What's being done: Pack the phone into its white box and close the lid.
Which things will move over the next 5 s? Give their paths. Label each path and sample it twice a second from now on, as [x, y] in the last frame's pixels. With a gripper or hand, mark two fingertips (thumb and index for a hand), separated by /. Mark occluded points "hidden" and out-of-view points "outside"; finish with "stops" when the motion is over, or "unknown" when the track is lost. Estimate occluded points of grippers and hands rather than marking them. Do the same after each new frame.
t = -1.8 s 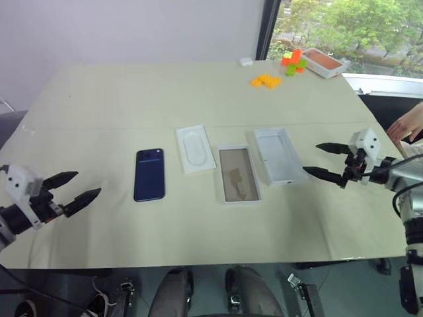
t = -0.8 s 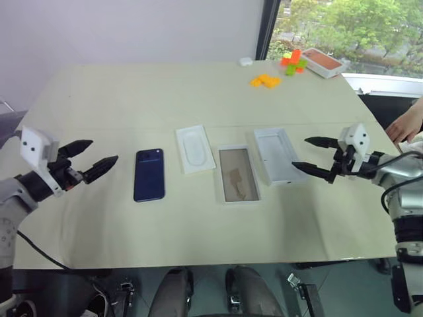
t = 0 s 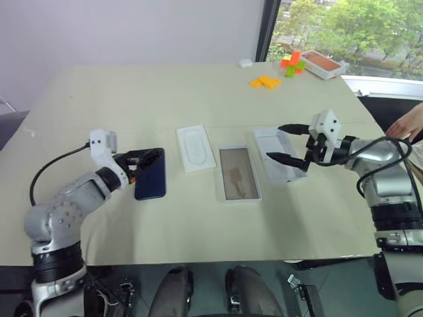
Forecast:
white moulded insert tray: [196, 149] [196, 149] [196, 149] [198, 149] [212, 152] [229, 156] [243, 160] [242, 170] [242, 172] stops
left gripper: [152, 151]/[163, 152] [181, 146]/[186, 144] [188, 145]/[193, 140] [195, 144]/[199, 140] [207, 150]/[210, 146] [221, 157]/[223, 154] [232, 163]/[234, 160] [235, 166]/[238, 163] [214, 140]/[224, 137] [182, 116]/[200, 121] [173, 124]/[190, 133]
right gripper: [278, 127]/[266, 153] [273, 129]/[261, 155] [263, 140]/[255, 168] [258, 143]/[251, 172] [262, 143]/[256, 172] [269, 143]/[262, 171] [274, 142]/[267, 170] [273, 140]/[265, 169] [261, 143]/[256, 160] [249, 151]/[249, 153] [241, 154]/[240, 157]
human hand: [410, 140]/[393, 140] [409, 143]/[395, 144] [408, 143]/[394, 146] [411, 143]/[395, 145] [413, 143]/[397, 145] [414, 144]/[399, 145] [414, 145]/[401, 145] [416, 145]/[399, 146] stops

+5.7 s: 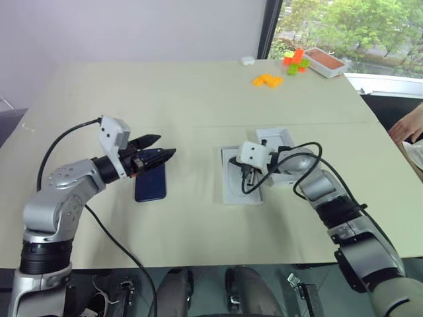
left gripper: [161, 136]/[176, 150] [158, 132]/[174, 145] [157, 132]/[173, 145] [157, 133]/[173, 146] [157, 133]/[172, 146] [157, 133]/[173, 146] [157, 133]/[173, 146] [149, 136]/[166, 148] [133, 143]/[151, 152] [116, 151]/[131, 151] [128, 166]/[132, 162]
right gripper: [229, 159]/[229, 161] [225, 155]/[224, 157] [237, 162]/[237, 164] [231, 165]/[231, 167] [237, 178]/[236, 180] [233, 176]/[232, 178] [231, 173]/[231, 175] [228, 165]/[228, 167] [225, 146]/[224, 148] [211, 143]/[211, 145] [186, 155]/[186, 157]

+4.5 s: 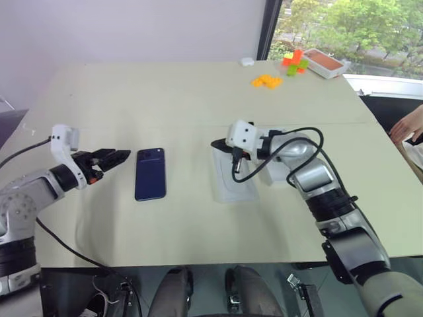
dark blue phone: [150, 174] [150, 174] [150, 174] [154, 172] [157, 173] [165, 174] [167, 174] [169, 173] [164, 176] [161, 171] [164, 169]
left gripper: [116, 151]/[131, 151] [128, 166]/[132, 162] [135, 174]/[140, 169] [143, 169]/[149, 163] [147, 172]/[154, 166] [155, 173]/[161, 168] [163, 175]/[169, 170] [165, 179]/[168, 176] [161, 182]/[164, 179] [160, 176]/[163, 172] [162, 175]/[165, 171]
right gripper: [211, 143]/[211, 145] [186, 155]/[186, 157] [184, 163]/[184, 165] [180, 164]/[180, 166] [180, 164]/[180, 166] [178, 166]/[178, 168] [179, 166]/[179, 168] [181, 164]/[181, 165] [191, 154]/[190, 160] [225, 168]/[223, 187] [231, 188]/[232, 200]
human hand: [414, 140]/[395, 143] [409, 143]/[395, 146] [407, 145]/[395, 147] [411, 143]/[396, 146] [414, 140]/[395, 143] [412, 143]/[395, 147] [409, 145]/[396, 149] [405, 143]/[392, 146] [410, 139]/[393, 143] stops

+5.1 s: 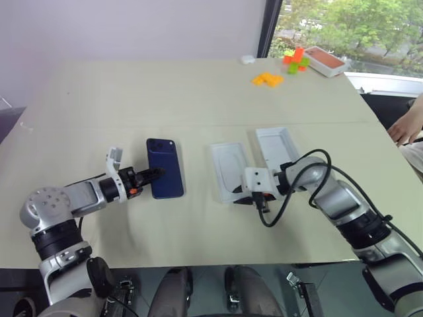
white moulded insert tray: [232, 171] [219, 166] [211, 163] [213, 163] [211, 164] hidden hidden hidden hidden hidden hidden
white box base with brown interior: [232, 172] [219, 166] [211, 164] stops
dark blue phone: [165, 168] [169, 155] [178, 153] [194, 156] [209, 162] stops
left gripper: [163, 174]/[165, 171] [166, 162]/[169, 158] [176, 160]/[179, 156] [191, 162]/[194, 159] [203, 166]/[206, 163] [200, 164]/[205, 160] [190, 159]/[197, 159] [163, 149]/[179, 164] [164, 146]/[180, 160] [165, 145]/[182, 158] [167, 146]/[184, 158]
right gripper: [232, 192]/[233, 202] [217, 185]/[216, 194] [211, 173]/[209, 188] [232, 158]/[228, 180] [251, 154]/[246, 176] [244, 151]/[238, 172] [238, 142]/[230, 162] [247, 128]/[236, 144] [260, 139]/[255, 154] [266, 145]/[252, 158] [263, 146]/[252, 156]

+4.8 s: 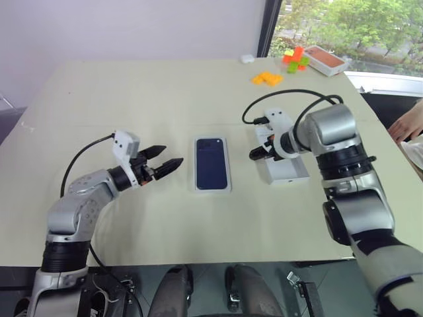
white box lid with blue phone picture: [281, 156] [279, 155] [270, 144] [239, 136] [208, 129] [196, 124] [196, 127] [193, 140] [189, 149] [185, 148] [181, 147]
left gripper: [167, 147]/[184, 158] [167, 145]/[184, 157] [164, 141]/[182, 152] [159, 135]/[177, 145] [154, 129]/[172, 138] [149, 128]/[167, 136] [145, 130]/[164, 138] [146, 131]/[165, 138] [153, 134]/[168, 141] [160, 137]/[165, 140] [162, 139]/[164, 140]
right gripper: [265, 145]/[249, 157] [259, 149]/[256, 155] [247, 137]/[250, 145] [224, 127]/[224, 132] [200, 118]/[199, 118] [192, 112]/[190, 110] [192, 114]/[190, 112] [188, 127]/[186, 125] [183, 137]/[182, 135] [180, 135]/[178, 133] [177, 135]/[173, 130]

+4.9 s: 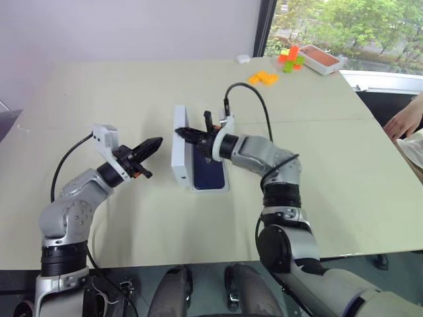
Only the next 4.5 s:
white box lid with blue phone picture: [182, 146] [180, 153] [184, 155] [199, 160] [207, 162] [208, 162] [210, 162] [212, 162] stops
left gripper: [161, 137]/[163, 139] [165, 146]/[167, 147] [174, 151]/[176, 153] [191, 151]/[193, 153] [184, 151]/[185, 152] [177, 160]/[178, 162] [186, 167]/[187, 168] [192, 164]/[192, 166] [193, 162]/[193, 164] [194, 161]/[195, 163]
right gripper: [176, 132]/[174, 130] [177, 144]/[168, 131] [192, 150]/[180, 133] [218, 140]/[210, 130] [234, 131]/[230, 131] [236, 139]/[234, 142] [231, 150]/[230, 152] [229, 154]/[228, 156] [230, 156]/[230, 158] [232, 158]/[231, 159]

